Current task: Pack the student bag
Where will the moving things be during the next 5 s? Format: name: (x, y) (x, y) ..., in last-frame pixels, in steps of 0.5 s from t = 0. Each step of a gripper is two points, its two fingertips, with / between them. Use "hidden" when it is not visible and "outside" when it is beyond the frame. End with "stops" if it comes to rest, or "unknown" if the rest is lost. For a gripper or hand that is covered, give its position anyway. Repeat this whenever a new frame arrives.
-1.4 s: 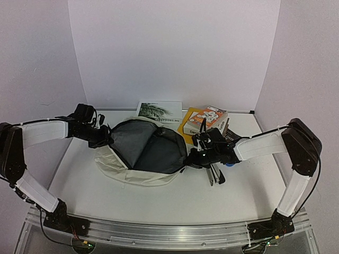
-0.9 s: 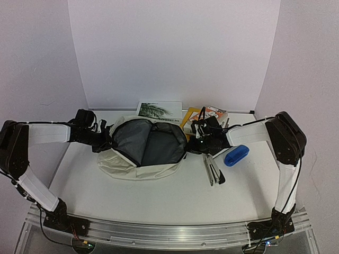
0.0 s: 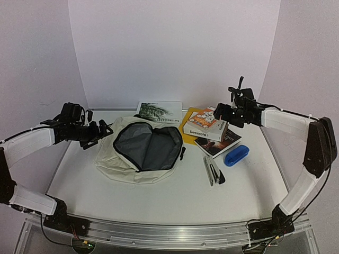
orange cartoon book: (207, 118) (207, 118) (207, 118) (207, 118) (206, 116) (206, 112) (197, 105) (184, 108) (171, 113) (166, 117) (158, 118)
robot's left gripper: (97, 142)/(112, 132) (94, 140)/(109, 131) (93, 140)/(108, 130) (91, 140)/(107, 130) (91, 141)/(106, 131) (97, 129)/(111, 119) (119, 118)/(129, 109) (140, 112)/(145, 104) (149, 109)/(149, 101) (150, 107)/(149, 101) (141, 106)/(141, 104)
robot's right gripper: (214, 113)/(230, 119) (203, 116)/(213, 129) (204, 123)/(209, 136) (205, 127)/(207, 136) (205, 126)/(206, 129) (207, 114)/(208, 117) (205, 112)/(207, 113) (199, 115)/(200, 115) (193, 123)/(193, 123) (190, 127)/(190, 128) (184, 127)/(187, 128)

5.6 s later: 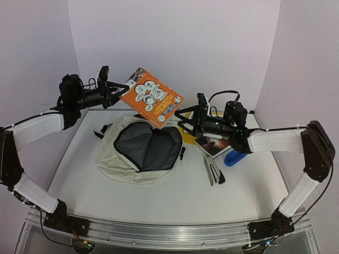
orange cartoon book: (151, 98) (151, 99) (151, 100) (161, 106) (177, 115) (187, 124) (182, 134) (172, 143) (162, 144) (153, 144) (149, 146)
robot's left gripper: (128, 90)/(128, 87) (127, 91)/(128, 89) (127, 92)/(127, 89) (113, 122)/(123, 111) (108, 154)/(122, 141) (121, 145)/(124, 143) (131, 126)/(131, 126) (135, 117)/(135, 117) (141, 117)/(142, 117) (150, 122)/(150, 122) (159, 127)/(159, 127)
robot's right gripper: (176, 114)/(178, 123) (169, 104)/(166, 115) (163, 105)/(162, 107) (176, 108)/(178, 110) (197, 121)/(200, 123) (197, 125)/(199, 126) (194, 133)/(196, 136) (182, 145)/(184, 147) (170, 144)/(171, 147) (162, 148)/(164, 150) (154, 145)/(158, 148)

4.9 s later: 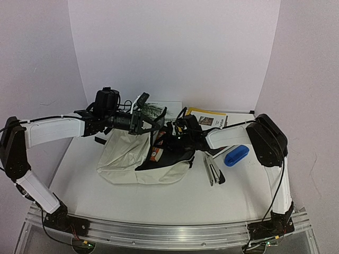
cream backpack with grey lining: (144, 152) (145, 153) (145, 153) (145, 154) (145, 155) (145, 158) (142, 160) stops
orange cartoon book: (148, 145) (155, 151) (154, 151) (149, 151) (145, 151) (143, 152) (141, 153) stops
robot's left gripper: (159, 127)/(159, 127) (157, 125)/(158, 125) (158, 126)/(158, 125) (159, 127)/(159, 127) (156, 127)/(157, 127) (123, 145)/(124, 144) (108, 159)/(116, 154) (98, 140)/(114, 128) (97, 140)/(113, 127) (98, 141)/(114, 128) (108, 133)/(123, 121)
robot's right gripper: (154, 146)/(157, 148) (165, 147)/(177, 151) (169, 148)/(178, 150) (163, 152)/(168, 154) (159, 151)/(165, 152) (171, 132)/(183, 137) (200, 112)/(215, 119) (220, 128)/(229, 134) (220, 124)/(225, 128) (220, 125)/(220, 125) (225, 122)/(225, 122)

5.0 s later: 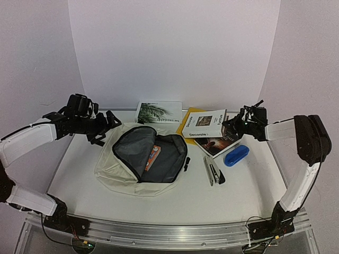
white Decorate Furniture book: (204, 124) (212, 132) (216, 142) (222, 146) (223, 148) (223, 148) (222, 146) (224, 141) (229, 115) (208, 107) (187, 120)
robot's left gripper: (105, 135)/(120, 123) (132, 128)/(145, 118) (140, 133)/(152, 122) (141, 137)/(153, 126) (141, 137)/(153, 126) (142, 138)/(154, 128) (142, 139)/(154, 128) (141, 138)/(154, 128) (142, 129)/(154, 118) (152, 118)/(162, 108) (109, 142)/(125, 132)
robot's right gripper: (223, 123)/(223, 123) (233, 131)/(233, 131) (238, 147)/(238, 147) (243, 152)/(243, 152) (241, 149)/(248, 164) (235, 155)/(240, 169) (233, 155)/(236, 167) (238, 150)/(239, 157) (245, 127)/(245, 134) (224, 114)/(224, 120) (207, 134)/(209, 140)

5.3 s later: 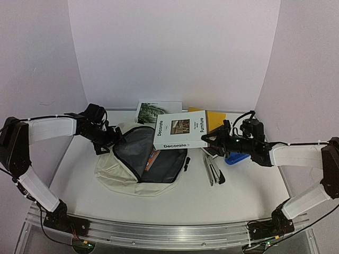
cream backpack with grey lining: (141, 160) (139, 156) (136, 154) (135, 154) (134, 153) (133, 152) (133, 153) (132, 152) stops
orange cartoon book: (140, 155) (138, 154) (136, 153) (135, 152) (134, 152) (134, 152) (134, 152) (132, 151) (130, 150) stops
white Decorate Furniture book: (181, 130) (180, 138) (175, 145) (163, 146) (146, 145) (141, 145) (140, 146) (132, 144) (125, 142) (122, 141) (122, 142)
robot's left gripper: (109, 151)/(125, 142) (122, 140)/(122, 140) (117, 121)/(117, 120) (121, 118)/(121, 118) (124, 118)/(124, 118) (125, 117)/(125, 117) (126, 118)/(126, 118) (128, 119)/(128, 119) (131, 120)/(131, 120) (124, 120)/(124, 120) (97, 140)/(98, 140)
robot's right gripper: (203, 138)/(205, 143) (202, 145)/(204, 150) (195, 152)/(198, 157) (183, 152)/(186, 157) (163, 150)/(166, 156) (159, 147)/(170, 156) (161, 148)/(168, 152) (151, 150)/(155, 153) (138, 145)/(142, 148) (141, 144)/(151, 148) (164, 113)/(178, 118)

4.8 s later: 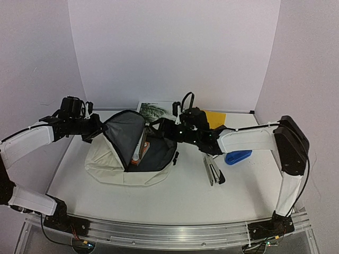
cream backpack with grey lining: (130, 151) (129, 154) (129, 154) (129, 154) (129, 154) (129, 154) (129, 156) (129, 159) (129, 163) stops
orange cartoon book: (129, 149) (128, 150) (128, 150) (128, 150) (128, 150) (128, 150) (129, 152) (129, 154) (128, 156) stops
white Decorate Furniture book: (122, 141) (121, 143) (121, 143) (121, 143) (121, 143) (121, 143) (122, 144) (123, 147) (123, 150) stops
white palm-leaf book: (159, 112) (159, 112) (159, 112) (159, 112) (159, 112) (159, 112) (165, 114) (177, 122) (193, 134) (203, 141) (204, 142)
robot's left gripper: (106, 128)/(106, 128) (92, 144)/(98, 137) (94, 112)/(106, 100) (118, 111)/(126, 101) (125, 113)/(132, 104) (130, 114)/(135, 107) (138, 119)/(142, 113) (153, 120)/(157, 115) (171, 133)/(176, 128) (170, 134)/(179, 130) (172, 131)/(180, 127)
robot's right gripper: (151, 125)/(165, 130) (179, 113)/(192, 120) (182, 120)/(192, 125) (179, 121)/(187, 125) (176, 117)/(184, 122) (174, 113)/(181, 119) (178, 120)/(185, 126) (192, 123)/(199, 129) (212, 136)/(222, 144) (219, 144)/(232, 156) (218, 150)/(229, 165)

